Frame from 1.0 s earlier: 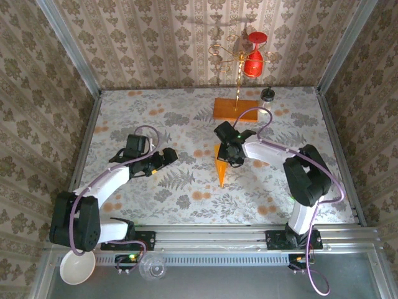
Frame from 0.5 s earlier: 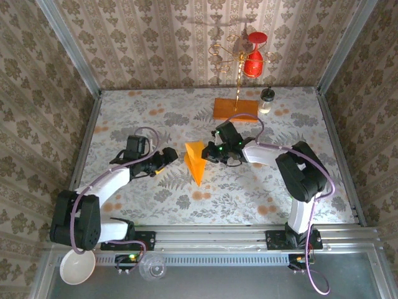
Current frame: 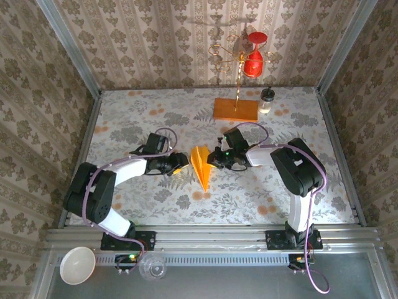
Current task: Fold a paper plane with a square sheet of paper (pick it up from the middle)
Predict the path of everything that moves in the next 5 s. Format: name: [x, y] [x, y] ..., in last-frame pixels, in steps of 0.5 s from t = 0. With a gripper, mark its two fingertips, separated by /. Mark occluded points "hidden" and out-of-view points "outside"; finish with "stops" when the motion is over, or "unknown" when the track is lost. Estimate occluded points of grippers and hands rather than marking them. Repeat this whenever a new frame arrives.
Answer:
orange paper plane: [201, 164] [201, 164] [200, 163] [200, 163] [202, 163] [204, 164] [204, 164] [205, 164] [204, 165] [197, 145] [189, 139]
robot's left gripper: [181, 168]/[188, 164] [190, 165]/[194, 163] [187, 164]/[188, 163] [185, 168]/[187, 166] [189, 169]/[195, 166] [200, 172]/[207, 170] [201, 173]/[208, 171] [203, 172]/[209, 171] [202, 173]/[204, 173] [195, 152]/[196, 152] [185, 144]/[186, 145]
robot's right gripper: [207, 162]/[207, 162] [207, 162]/[207, 162] [210, 160]/[210, 160] [210, 160]/[210, 160] [210, 160]/[210, 160] [210, 160]/[210, 160] [210, 160]/[210, 160] [210, 160]/[210, 161] [209, 159]/[213, 162] [231, 147]/[242, 154] [240, 150]/[252, 157]

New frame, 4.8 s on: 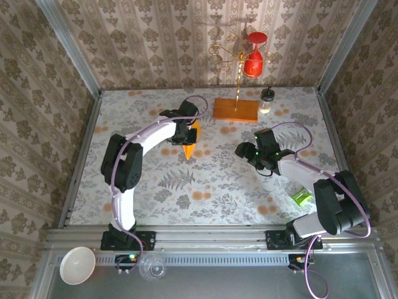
orange paper plane: [191, 137] [187, 141] [188, 140] [188, 135] [186, 131] stops
robot's left gripper: [188, 142]/[189, 142] [183, 146]/[187, 147] [181, 147]/[188, 148] [181, 141]/[190, 141] [181, 138]/[192, 138] [156, 124]/[176, 120] [109, 151]/[132, 143] [114, 152]/[135, 149] [116, 145]/[137, 144] [119, 143]/[140, 142] [120, 141]/[142, 140]
robot's right gripper: [239, 151]/[251, 158] [241, 152]/[252, 159] [241, 152]/[253, 160] [241, 152]/[253, 160] [242, 152]/[254, 160] [259, 132]/[279, 140] [292, 142]/[315, 151] [285, 144]/[307, 151] [279, 138]/[301, 142] [273, 136]/[295, 139] [269, 137]/[290, 139]

